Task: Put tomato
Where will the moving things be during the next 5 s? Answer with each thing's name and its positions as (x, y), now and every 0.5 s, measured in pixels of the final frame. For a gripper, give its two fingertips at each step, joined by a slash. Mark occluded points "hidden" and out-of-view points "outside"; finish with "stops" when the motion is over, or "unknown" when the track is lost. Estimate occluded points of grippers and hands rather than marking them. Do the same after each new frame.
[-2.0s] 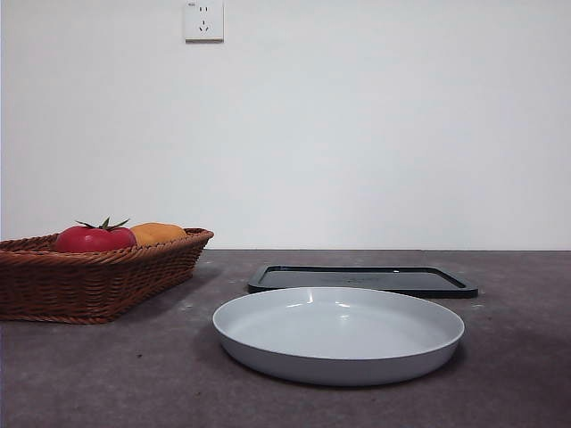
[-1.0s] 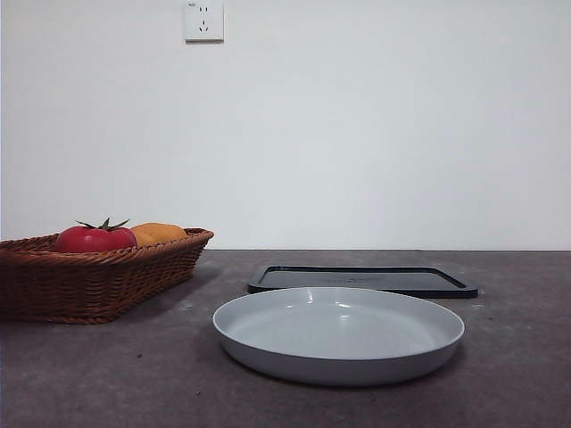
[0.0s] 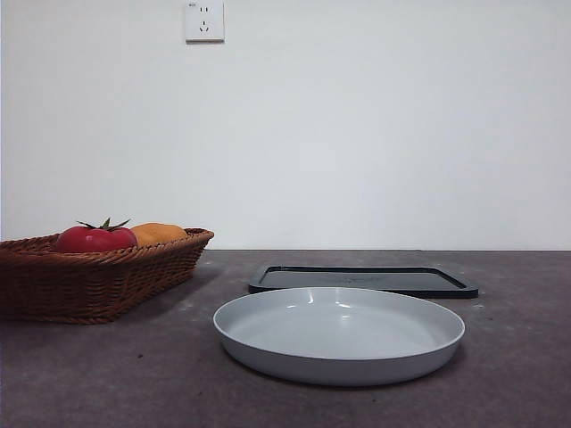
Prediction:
red tomato: (95, 260) (95, 260) (95, 260) (95, 260) (94, 260) (93, 259) (216, 169) (307, 231) (326, 291) (334, 290) (333, 289)
left gripper: outside outside (70, 46)/(0, 59) (117, 178)/(41, 192) (132, 250)/(60, 254) (124, 257)/(67, 256) (245, 159)/(185, 176) (342, 224)/(274, 231) (361, 291)/(295, 286) (341, 243)/(277, 247) (245, 65)/(200, 95)

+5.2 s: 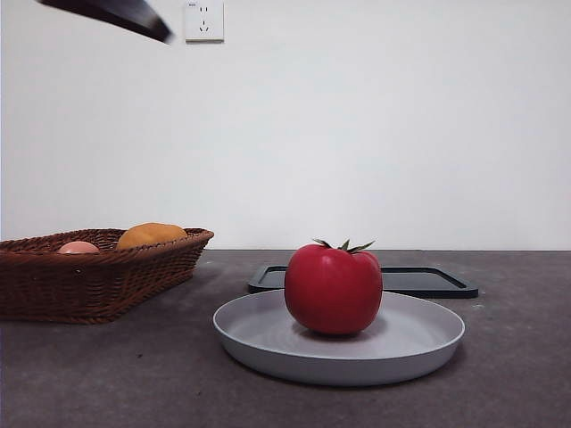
red tomato: (333, 289) (331, 291) (332, 290) (334, 289) (334, 289) (333, 284) (334, 242) (351, 186) (354, 256) stops
left gripper: (210, 0)/(171, 39) (94, 0)/(50, 16) (94, 0)/(49, 9) stops
right gripper: outside outside outside (358, 97)/(423, 150) (291, 230)/(364, 247) (287, 274)/(364, 275) (296, 233)/(364, 231) (323, 181)/(377, 180) (326, 253)/(380, 250) (347, 173)/(410, 184) (377, 76)/(448, 98)

